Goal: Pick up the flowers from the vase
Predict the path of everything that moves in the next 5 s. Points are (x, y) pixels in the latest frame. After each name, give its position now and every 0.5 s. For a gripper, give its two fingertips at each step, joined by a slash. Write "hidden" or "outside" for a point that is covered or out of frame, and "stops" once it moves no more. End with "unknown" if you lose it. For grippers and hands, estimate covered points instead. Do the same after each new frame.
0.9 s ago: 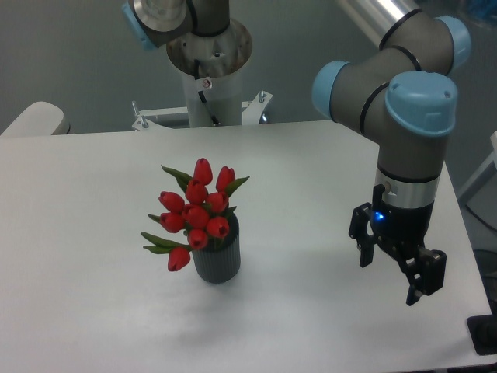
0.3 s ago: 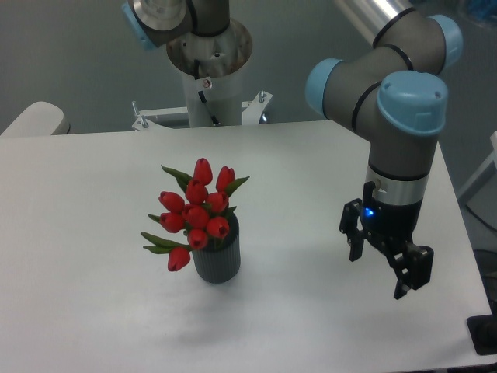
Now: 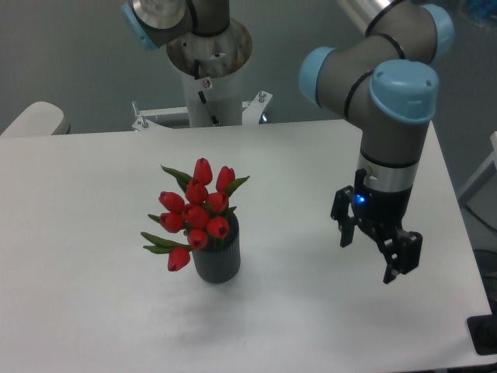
gripper: (388, 279)/(348, 246) (348, 239)/(312, 207) (277, 230)/(242, 197) (251, 230)/(217, 194) (235, 234)/(203, 198) (221, 236)/(190, 201) (229, 237)/(198, 203) (235, 239)/(205, 205) (231, 241)/(201, 206) (218, 241)/(188, 205) (204, 237)/(192, 223)

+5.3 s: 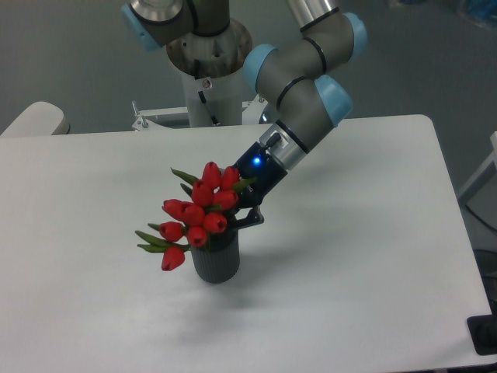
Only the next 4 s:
red tulip bouquet: (199, 216) (206, 210) (210, 199) (208, 178) (219, 163) (257, 158) (337, 191) (392, 232) (395, 257)
gripper: (205, 235)/(196, 225) (214, 235)/(204, 225) (217, 221)/(205, 211) (209, 203)/(196, 192) (207, 186)/(193, 174) (229, 174)/(214, 163) (335, 219)/(317, 209) (390, 259)/(373, 250) (402, 276)/(384, 267)

